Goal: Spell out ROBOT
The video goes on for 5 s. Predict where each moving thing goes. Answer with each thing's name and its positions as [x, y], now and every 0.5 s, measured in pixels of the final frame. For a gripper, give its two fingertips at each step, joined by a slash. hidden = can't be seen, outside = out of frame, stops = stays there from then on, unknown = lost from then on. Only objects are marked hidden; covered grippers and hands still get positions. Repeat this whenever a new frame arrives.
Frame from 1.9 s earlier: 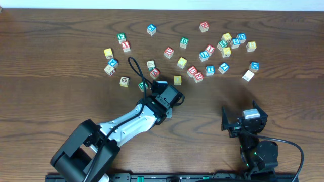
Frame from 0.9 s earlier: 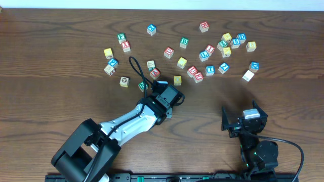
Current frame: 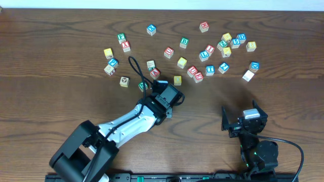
robot's left gripper: [154, 104]/[163, 105] [155, 98]/[165, 99] [148, 92]/[167, 95] [140, 92]/[160, 94] [140, 92]/[160, 94] [141, 86]/[162, 91] [157, 55]/[180, 62] [175, 38]/[196, 45] [178, 41]/[198, 48] [172, 38]/[191, 44] [171, 36]/[190, 43]

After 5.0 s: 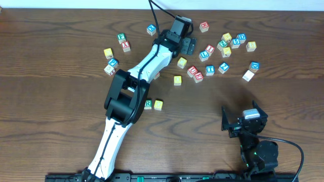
robot's left gripper: [171, 36]/[190, 43] [173, 39]/[192, 46] [175, 39]/[191, 45] [175, 39]/[190, 45] [176, 39]/[191, 45] [178, 40]/[192, 46] [178, 42]/[191, 47] [180, 40]/[192, 44] [181, 41]/[189, 44] [182, 41]/[187, 43] [183, 31]/[189, 33]

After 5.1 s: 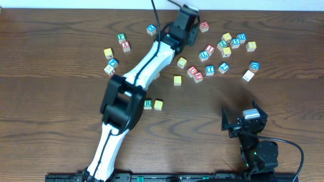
robot's left gripper: [184, 25]/[190, 27] [170, 27]/[177, 29] [160, 46]/[167, 48] [166, 60]/[173, 62] [159, 85]/[166, 86] [163, 99]/[170, 100] [166, 100]/[173, 100] [164, 106]/[170, 106] [167, 106]/[173, 106] stops

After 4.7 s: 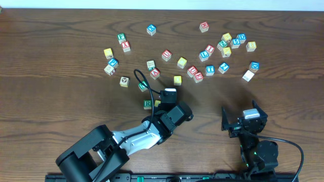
robot's left gripper: [167, 105]/[173, 105] [167, 105]/[173, 105] [167, 105]/[173, 105] [167, 105]/[173, 105] [165, 105]/[175, 105] [165, 104]/[175, 105] [168, 98]/[179, 99] [169, 86]/[183, 89] [143, 79]/[160, 81] [137, 66]/[156, 68] [131, 68]/[155, 70]

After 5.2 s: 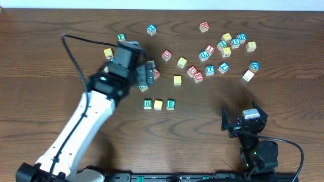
robot's left gripper: [124, 69]/[150, 70] [94, 66]/[118, 63] [89, 64]/[113, 61] stops
robot's right gripper: [224, 107]/[251, 102] [224, 107]/[251, 102] [225, 107]/[252, 102] [224, 107]/[252, 101] [215, 110]/[237, 106] [203, 83]/[228, 78] [176, 83]/[195, 81] [175, 81]/[192, 82] [173, 79]/[188, 80] [167, 78]/[182, 78] [168, 79]/[183, 79]

